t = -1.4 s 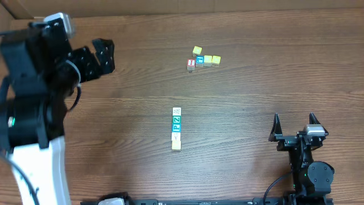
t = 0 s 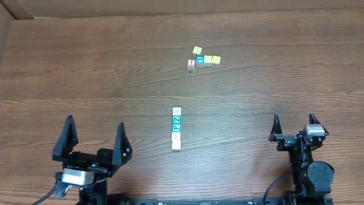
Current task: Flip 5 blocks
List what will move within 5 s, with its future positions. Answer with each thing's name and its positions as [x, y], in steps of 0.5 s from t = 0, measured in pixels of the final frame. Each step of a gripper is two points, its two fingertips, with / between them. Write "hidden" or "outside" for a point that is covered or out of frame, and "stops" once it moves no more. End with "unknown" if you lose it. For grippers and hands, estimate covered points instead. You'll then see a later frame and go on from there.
robot's left gripper: [69, 118]/[113, 125] [90, 112]/[127, 118] [99, 114]/[131, 116] [100, 122]/[130, 120] stops

